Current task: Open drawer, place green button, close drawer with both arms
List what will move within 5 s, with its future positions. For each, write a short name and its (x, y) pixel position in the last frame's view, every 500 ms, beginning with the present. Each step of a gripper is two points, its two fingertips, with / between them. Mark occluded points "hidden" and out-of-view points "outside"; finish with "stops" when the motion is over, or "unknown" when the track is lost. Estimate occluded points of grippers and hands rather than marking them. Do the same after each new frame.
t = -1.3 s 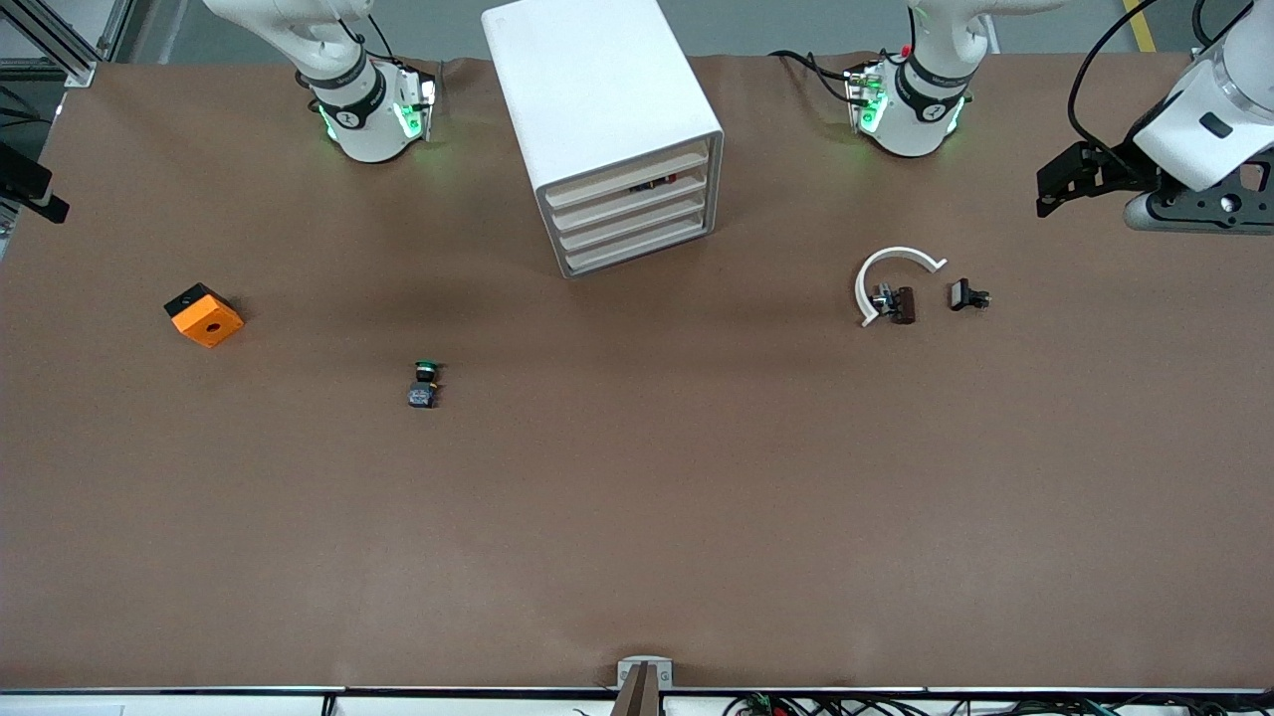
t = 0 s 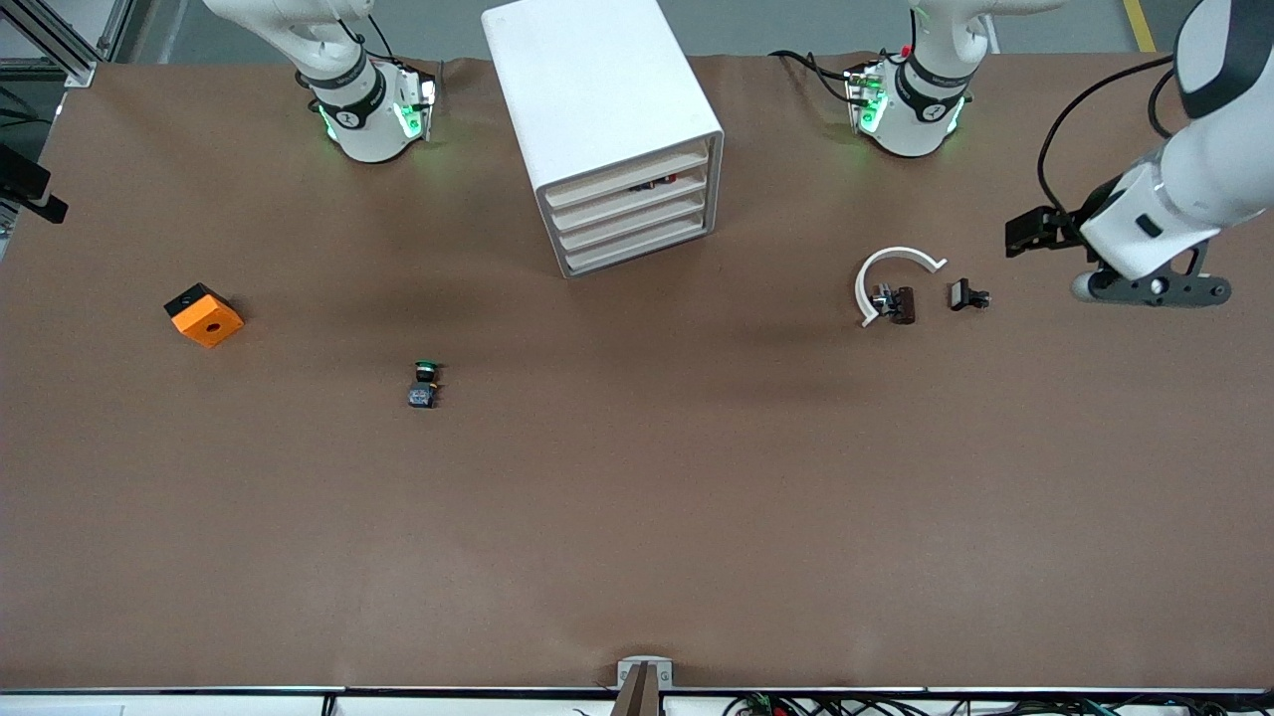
robot's left gripper: (1010, 250)/(1085, 255) (950, 299)/(1014, 305) (870, 337)/(928, 339) (812, 355)/(867, 339) (757, 366)/(798, 330) (721, 352)/(747, 306) (709, 337)/(726, 289) (704, 302)/(713, 258) (699, 279)/(701, 243) (686, 256)/(687, 225) (673, 232)/(674, 212)
robot's right gripper: outside/(61, 216) outside/(61, 216) outside/(61, 216) outside/(68, 216) outside/(73, 216) outside/(70, 217) outside/(67, 219) outside/(77, 230) (44, 270)/(124, 274) (81, 312)/(155, 316) (50, 323)/(123, 328)

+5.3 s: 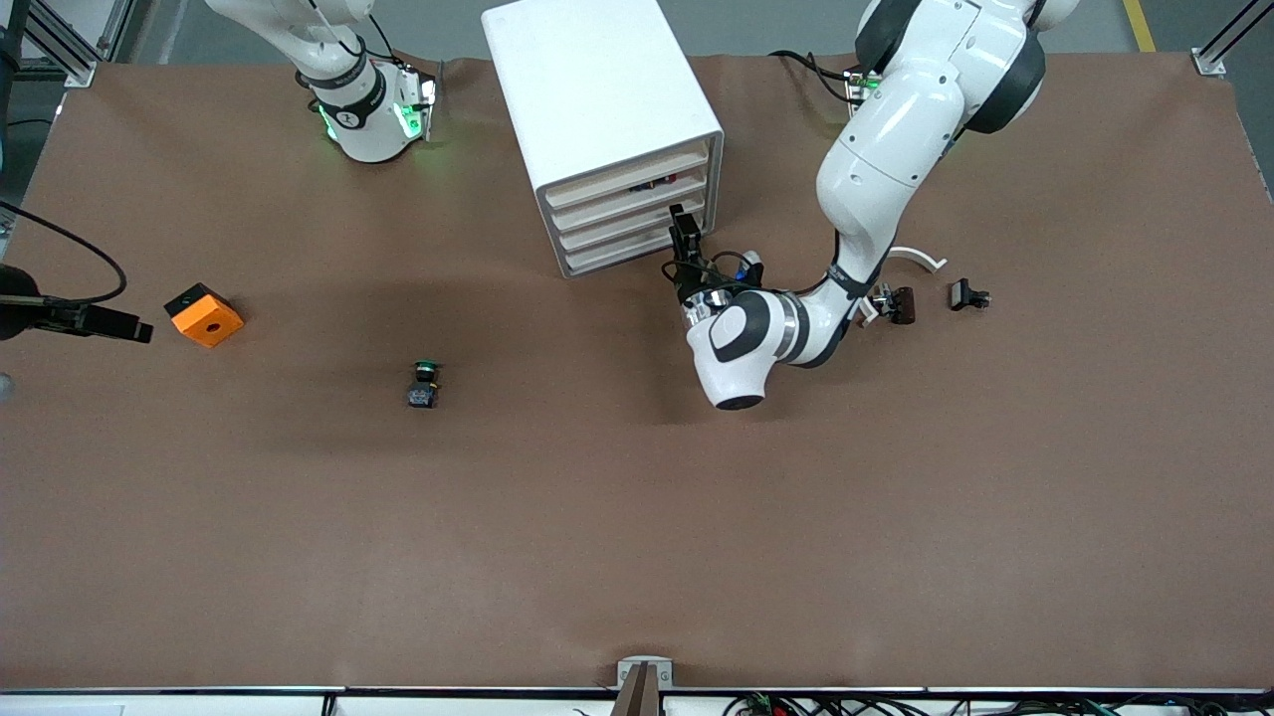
white drawer: (617, 175) (617, 175) (617, 175) (617, 175) (617, 175) (622, 186) (634, 213) (645, 234) (651, 247) stops
robot's left gripper: (672, 224)/(673, 205) (671, 215)/(671, 198) (671, 211)/(671, 200) (670, 206)/(670, 200) (670, 205)/(670, 200) (674, 213)/(674, 209) (691, 254)/(691, 249) (701, 268)/(701, 263) (710, 281)/(710, 276) (713, 286)/(713, 282) (727, 300)/(726, 285)
robot's right gripper: (81, 325)/(149, 334) (167, 355)/(228, 359) (275, 399)/(337, 398) (346, 406)/(401, 410) (377, 398)/(430, 405) (379, 394)/(430, 401) (382, 393)/(432, 401) (384, 395)/(434, 403) (388, 396)/(437, 405) (393, 396)/(435, 404) (404, 399)/(426, 403)

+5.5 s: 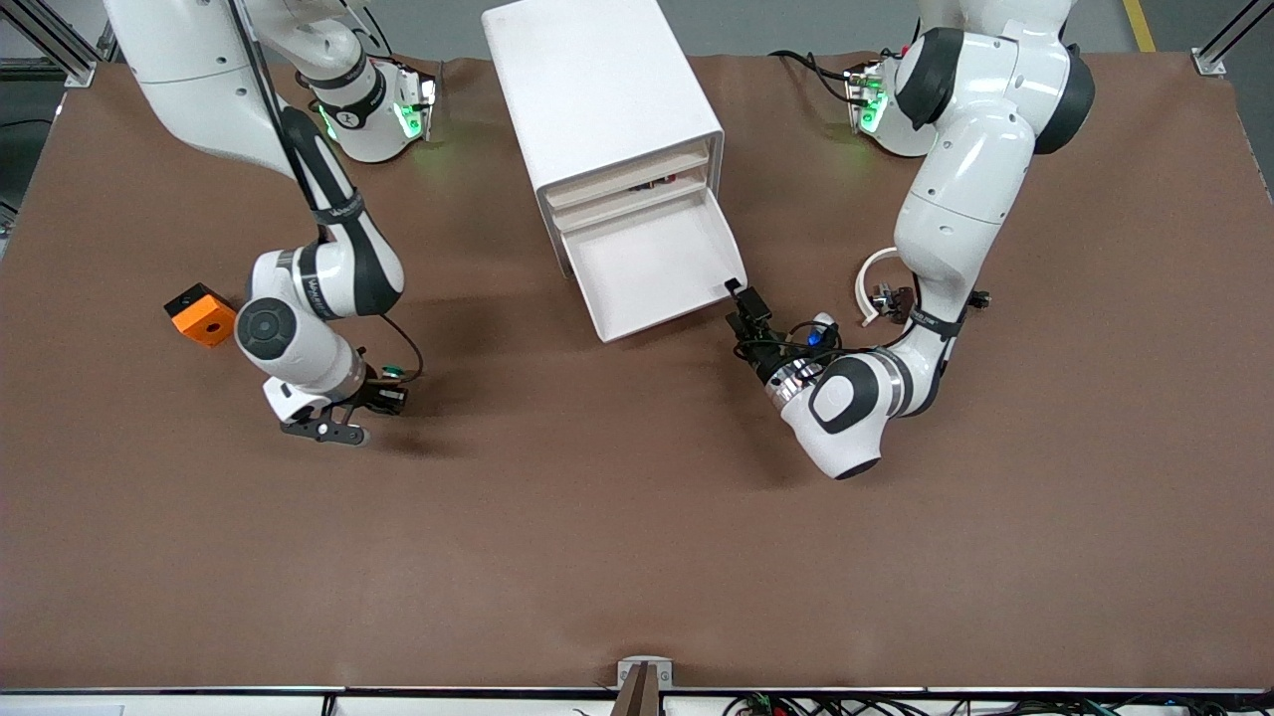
green push button: (388, 390) (393, 380) (461, 354) (562, 297) (635, 240) (656, 236) (671, 259) (685, 271) (692, 258) stops
robot's left gripper: (728, 312)/(728, 281) (732, 314)/(736, 278) (763, 308)/(796, 267) (808, 309)/(862, 284) (852, 349)/(911, 333) (878, 368)/(937, 356) (956, 353)/(1020, 351) (975, 321)/(1044, 319) (995, 275)/(1069, 276) (1009, 256)/(1086, 256) (1047, 238)/(1125, 237)
robot's right gripper: (373, 406)/(395, 409) (366, 394)/(386, 400) (459, 361)/(478, 373) (543, 304)/(561, 321) (619, 234)/(632, 253) (628, 230)/(638, 251) (647, 256)/(656, 276) (664, 272)/(673, 292) (674, 254)/(684, 273) (670, 256)/(678, 276) (665, 251)/(676, 281)

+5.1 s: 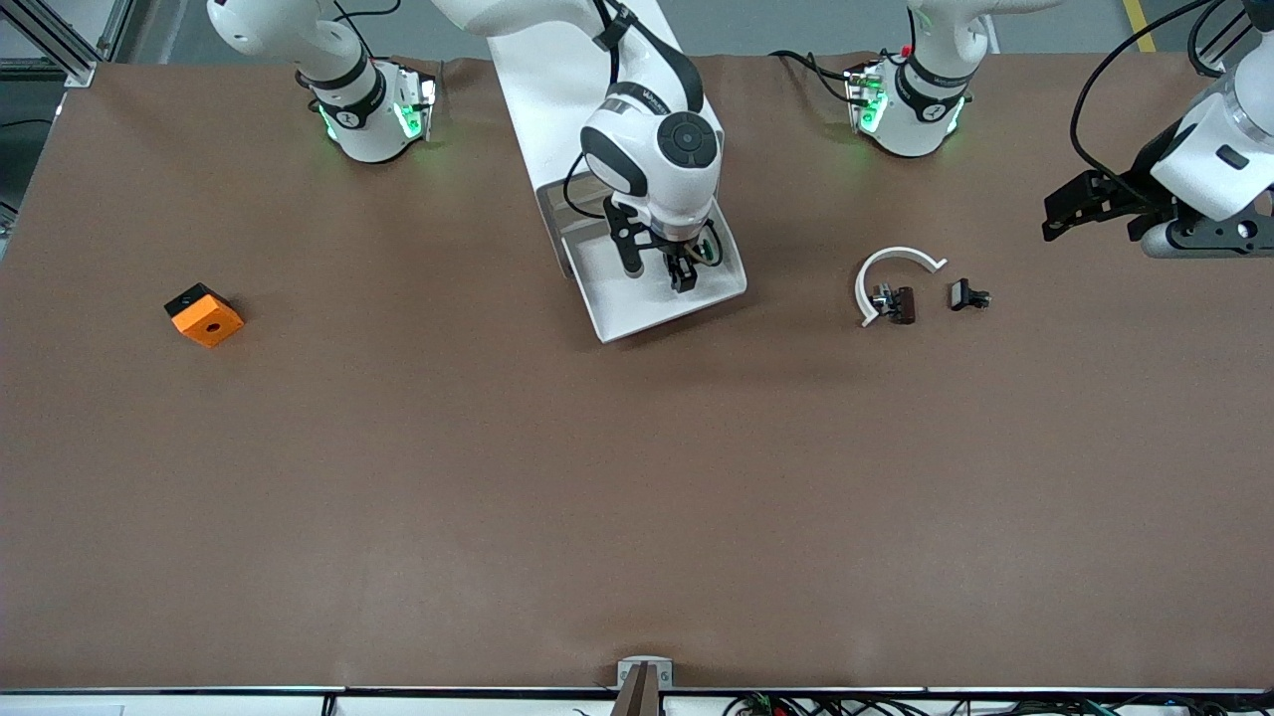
white drawer: (651, 255) (651, 255) (651, 255) (651, 255) (651, 255) (651, 255) (651, 255) (645, 243) (637, 224) (628, 200) (621, 183)
robot's left gripper: (1047, 235)/(1125, 235) (1045, 233)/(1123, 232) (983, 254)/(1055, 257) (853, 322)/(916, 321) (761, 356)/(816, 348) (716, 365)/(765, 348) (685, 349)/(733, 331) (659, 325)/(705, 305) (646, 305)/(691, 284) (632, 282)/(676, 258) (613, 267)/(657, 243)
robot's right gripper: (661, 246)/(676, 284) (642, 265)/(661, 316) (552, 318)/(583, 369) (386, 371)/(439, 409) (185, 375)/(253, 389) (65, 349)/(147, 351) (28, 331)/(111, 337) (20, 323)/(103, 329) outside/(76, 270) (14, 233)/(102, 233) (20, 237)/(108, 237)

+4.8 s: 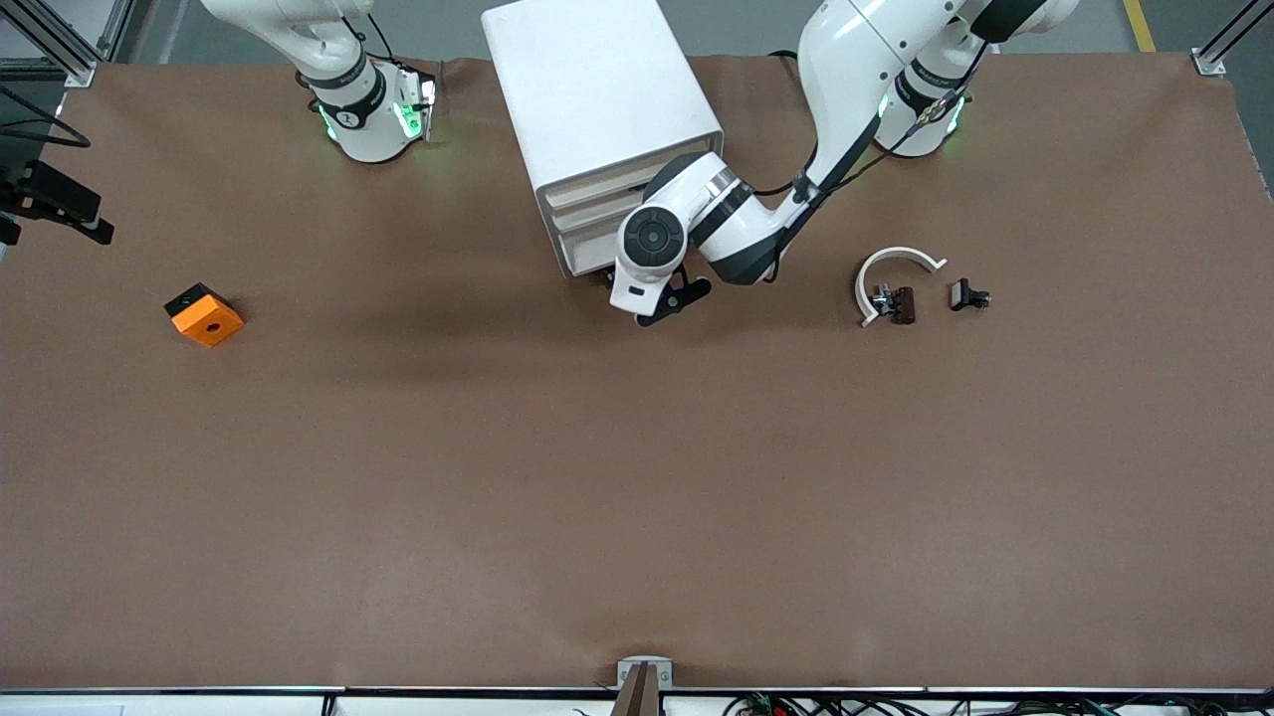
robot's left gripper: (620, 274)/(664, 250) (604, 259)/(647, 233) (596, 252)/(638, 224) (595, 247)/(636, 218) (590, 250)/(632, 221) (619, 289)/(665, 262) (704, 340)/(758, 318) (874, 329)/(935, 320) (977, 302)/(1045, 297) (985, 286)/(1055, 283) (989, 280)/(1060, 277)
robot's right gripper: (20, 237)/(108, 237) (16, 235)/(103, 235) (11, 226)/(96, 230) (0, 224)/(84, 230) outside/(78, 230) outside/(79, 230) outside/(81, 230) outside/(80, 230) outside/(77, 233) stops

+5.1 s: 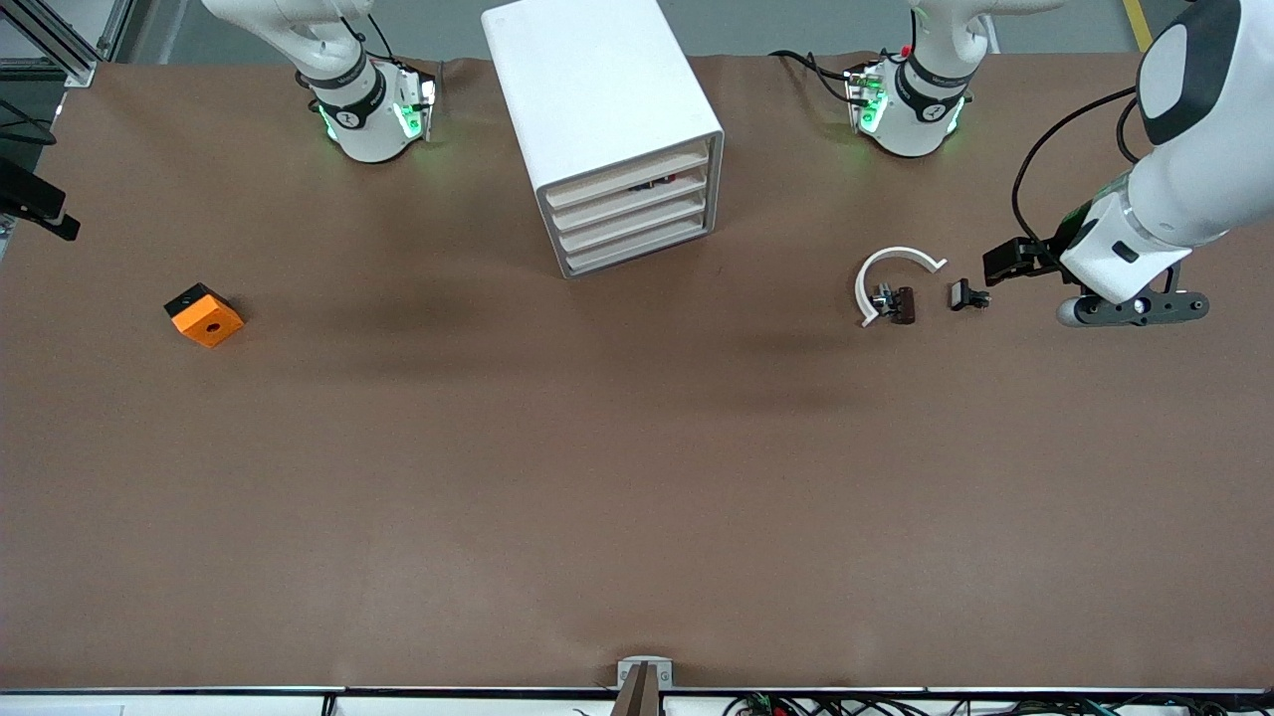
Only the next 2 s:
robot's left gripper: (989, 280)/(1060, 277) (989, 280)/(1060, 277) (1001, 265)/(1074, 262) (1030, 229)/(1109, 226) (1032, 226)/(1112, 223)

